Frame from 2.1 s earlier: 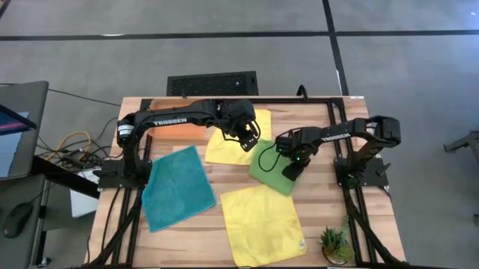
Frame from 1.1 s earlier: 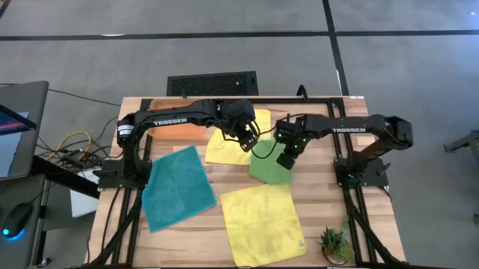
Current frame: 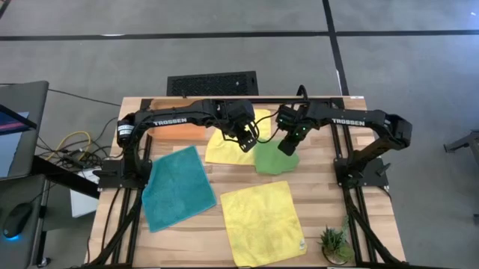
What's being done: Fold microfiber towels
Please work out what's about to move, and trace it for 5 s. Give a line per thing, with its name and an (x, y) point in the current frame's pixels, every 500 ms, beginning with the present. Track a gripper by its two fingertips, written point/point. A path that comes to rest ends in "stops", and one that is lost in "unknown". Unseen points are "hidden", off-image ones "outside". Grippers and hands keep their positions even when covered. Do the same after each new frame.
green microfiber towel: (276, 156) (276, 156) (276, 156) (276, 156) (276, 156) (276, 156) (273, 156) (256, 151) (238, 140) (222, 122) (212, 112)
robot's left gripper: (246, 132)/(250, 138) (239, 141)/(245, 145) (251, 151)/(256, 153) (254, 155)/(260, 156) (258, 158)/(263, 158) (261, 156)/(262, 156) (263, 151)/(263, 151) (251, 144)/(251, 144) (232, 131)/(232, 131) (216, 114)/(216, 114) (208, 96)/(208, 96)
robot's right gripper: (289, 142)/(291, 139) (289, 142)/(296, 135) (291, 139)/(298, 131) (292, 138)/(299, 130) (292, 138)/(298, 130) (292, 138)/(298, 130) (292, 138)/(299, 130) (293, 139)/(300, 131) (285, 139)/(289, 130) (279, 139)/(282, 129) (279, 139)/(282, 129)

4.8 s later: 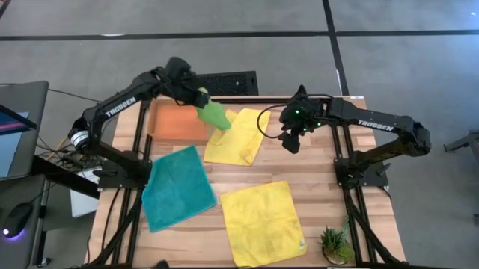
green microfiber towel: (213, 111) (211, 113) (195, 118) (190, 118) (185, 118) stops
robot's left gripper: (208, 102)/(208, 102) (204, 105)/(204, 105) (182, 110)/(182, 110) (174, 107)/(174, 107) (172, 115)/(172, 115) (169, 113)/(169, 113) (168, 114)/(169, 114) (166, 114)/(173, 115) (165, 102)/(173, 104) (180, 115)/(186, 117) (182, 118)/(188, 120)
robot's right gripper: (279, 139)/(282, 129) (279, 139)/(282, 129) (279, 139)/(282, 129) (279, 139)/(282, 128) (279, 134)/(282, 124) (279, 134)/(282, 124) (279, 134)/(282, 124) (279, 134)/(282, 124) (275, 137)/(275, 126) (254, 156)/(253, 145) (238, 160)/(237, 149)

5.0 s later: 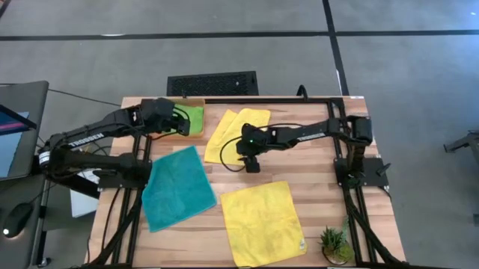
robot's left gripper: (182, 118)/(188, 120) (182, 118)/(188, 120) (182, 118)/(188, 120) (182, 118)/(189, 120) (196, 134)/(201, 139) (206, 145)/(211, 151) (207, 146)/(211, 152) (220, 157)/(222, 164) (224, 165)/(225, 172) (220, 159)/(223, 166) (217, 166)/(217, 166)
robot's right gripper: (238, 160)/(237, 149) (242, 159)/(242, 148) (246, 158)/(246, 150) (249, 159)/(249, 158) (251, 154)/(251, 154) (255, 158)/(255, 156) (255, 156)/(255, 155) (257, 152)/(257, 151) (257, 144)/(257, 144) (257, 133)/(257, 133) (261, 134)/(261, 134)

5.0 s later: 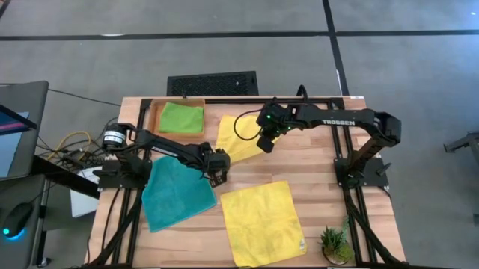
yellow microfiber towel: (244, 138) (248, 138) (249, 135) (251, 132) stops
robot's left gripper: (217, 166)/(217, 166) (220, 166)/(220, 167) (221, 146)/(221, 146) (222, 132)/(222, 132) (222, 127)/(222, 127) (218, 122)/(222, 124) (221, 143)/(223, 148) (228, 142)/(229, 149) (227, 145)/(227, 151) (225, 144)/(225, 150) (222, 149)/(223, 149)
robot's right gripper: (261, 134)/(261, 134) (278, 142)/(278, 142) (281, 127)/(281, 127) (283, 117)/(283, 117) (281, 114)/(282, 112) (279, 115)/(284, 110) stops

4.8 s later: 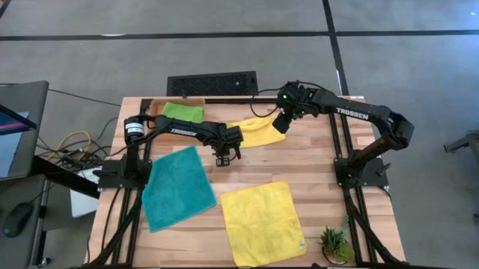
yellow microfiber towel: (252, 132) (256, 132) (260, 133) (264, 133) (269, 132) (273, 131) (276, 131) stops
robot's left gripper: (224, 147)/(224, 150) (224, 145)/(224, 145) (244, 136)/(244, 136) (265, 132)/(265, 133) (271, 128)/(271, 128) (278, 123)/(278, 123) (284, 120)/(284, 120) (284, 117)/(284, 120) (274, 117)/(274, 124) (273, 142)/(271, 148) (274, 140)/(273, 146)
robot's right gripper: (279, 118)/(284, 111) (290, 120)/(294, 113) (294, 118)/(299, 111) (298, 122)/(303, 115) (302, 125)/(306, 118) (303, 125)/(308, 118) (304, 125)/(308, 118) (304, 125)/(309, 118) (306, 125)/(310, 118) (310, 122)/(315, 115) (310, 122)/(315, 115)

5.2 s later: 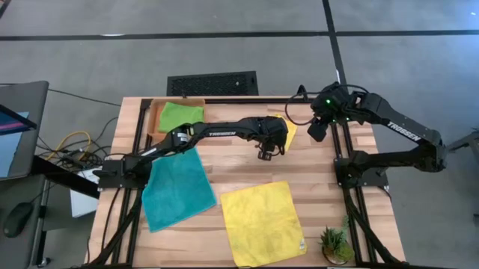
yellow microfiber towel: (279, 133) (279, 132) (279, 131) (272, 131) (266, 131) (253, 132) (239, 134) (216, 112) (195, 88) (192, 87) (168, 103)
robot's left gripper: (276, 138)/(275, 144) (276, 139)/(275, 145) (275, 138)/(274, 144) (272, 144)/(271, 145) (263, 141)/(263, 142) (251, 143)/(251, 143) (240, 130)/(240, 130) (217, 107)/(217, 107) (193, 79)/(193, 79) (188, 77)/(188, 77) (166, 93)/(166, 93)

